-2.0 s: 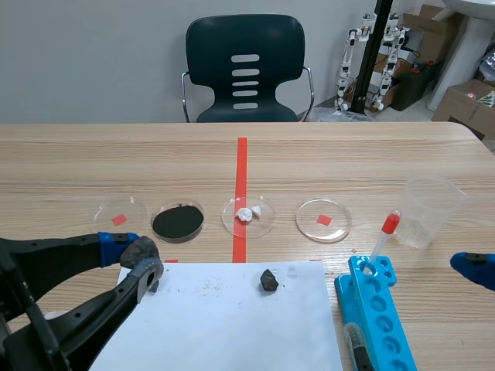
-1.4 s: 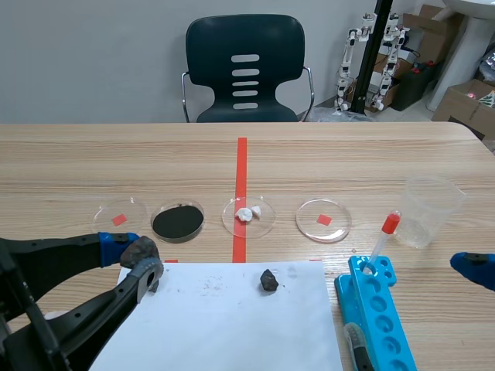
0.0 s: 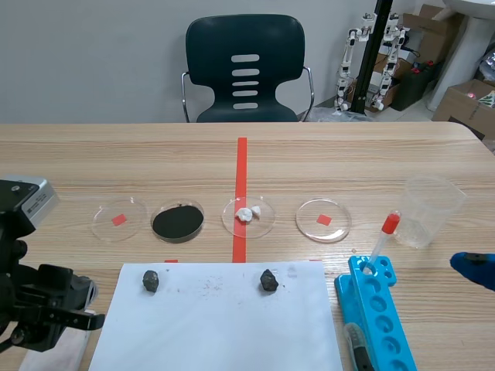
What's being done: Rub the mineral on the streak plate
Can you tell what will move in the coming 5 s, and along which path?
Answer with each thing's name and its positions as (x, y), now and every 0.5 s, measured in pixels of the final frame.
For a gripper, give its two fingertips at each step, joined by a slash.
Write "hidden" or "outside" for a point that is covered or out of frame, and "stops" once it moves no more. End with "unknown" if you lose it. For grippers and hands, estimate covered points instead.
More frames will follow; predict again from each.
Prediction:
robot's left gripper: (78, 291)/(88, 292) (63, 323)/(73, 322) (65, 328)/(74, 326) (70, 323)/(79, 322) (54, 324)/(64, 323) (79, 324)/(89, 322) (46, 327)/(56, 327) (74, 324)/(84, 322) (37, 328)/(48, 328) (81, 324)/(91, 323) (33, 329)/(43, 328)

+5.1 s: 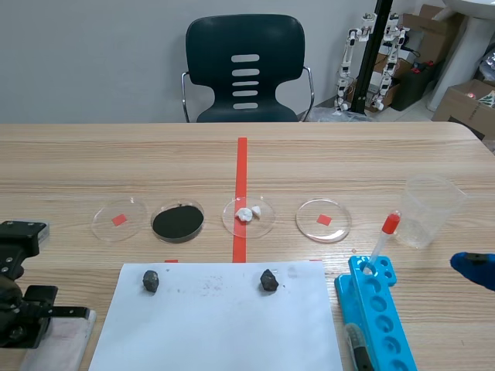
dark gray-brown mineral: hidden hidden hidden hidden (111, 213) (153, 209) (154, 216) stops
robot's left gripper: (38, 330)/(49, 329) (86, 328)/(95, 326) (42, 324)/(52, 324) (68, 257)/(77, 256) (115, 199)/(125, 201) (156, 210)/(165, 216) (156, 218)/(165, 224) stops

